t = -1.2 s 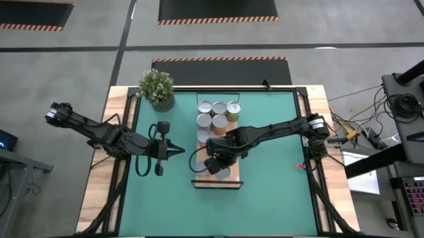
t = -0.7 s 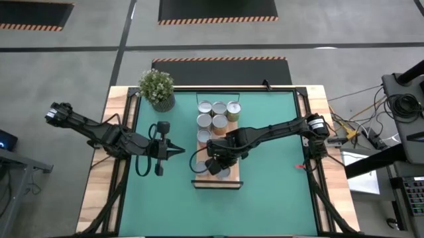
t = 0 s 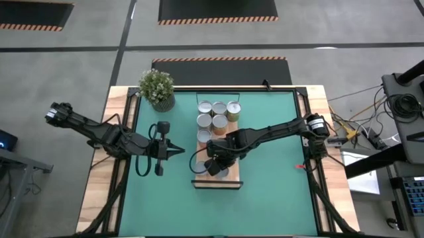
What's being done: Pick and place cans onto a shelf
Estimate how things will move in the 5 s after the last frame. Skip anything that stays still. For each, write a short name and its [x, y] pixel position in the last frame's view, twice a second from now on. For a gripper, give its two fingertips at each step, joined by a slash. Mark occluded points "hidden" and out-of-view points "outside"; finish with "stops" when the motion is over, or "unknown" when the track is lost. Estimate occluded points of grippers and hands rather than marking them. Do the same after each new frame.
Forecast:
robot's left gripper: [185, 150]/[185, 150] [185, 150]/[185, 150] [185, 150]/[185, 150] [185, 151]/[185, 151] [185, 151]/[185, 151] [186, 154]/[186, 154] [186, 159]/[186, 159] [188, 162]/[188, 162] [186, 162]/[186, 162] [179, 159]/[179, 159] [171, 154]/[171, 154]
robot's right gripper: [220, 167]/[220, 167] [218, 165]/[218, 165] [217, 164]/[217, 164] [218, 163]/[218, 163] [228, 150]/[228, 150] [235, 150]/[235, 150] [244, 145]/[244, 145] [247, 148]/[247, 148] [256, 146]/[256, 146] [263, 142]/[263, 142] [269, 140]/[269, 140]

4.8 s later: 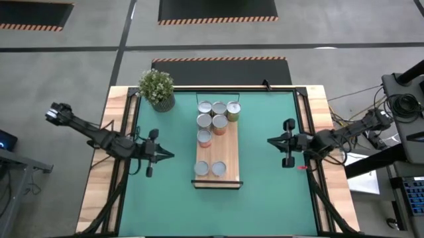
robot's left gripper: [174, 156]/[174, 156] [167, 152]/[167, 152] [164, 150]/[164, 150] [164, 151]/[164, 151] [164, 151]/[164, 151] stops

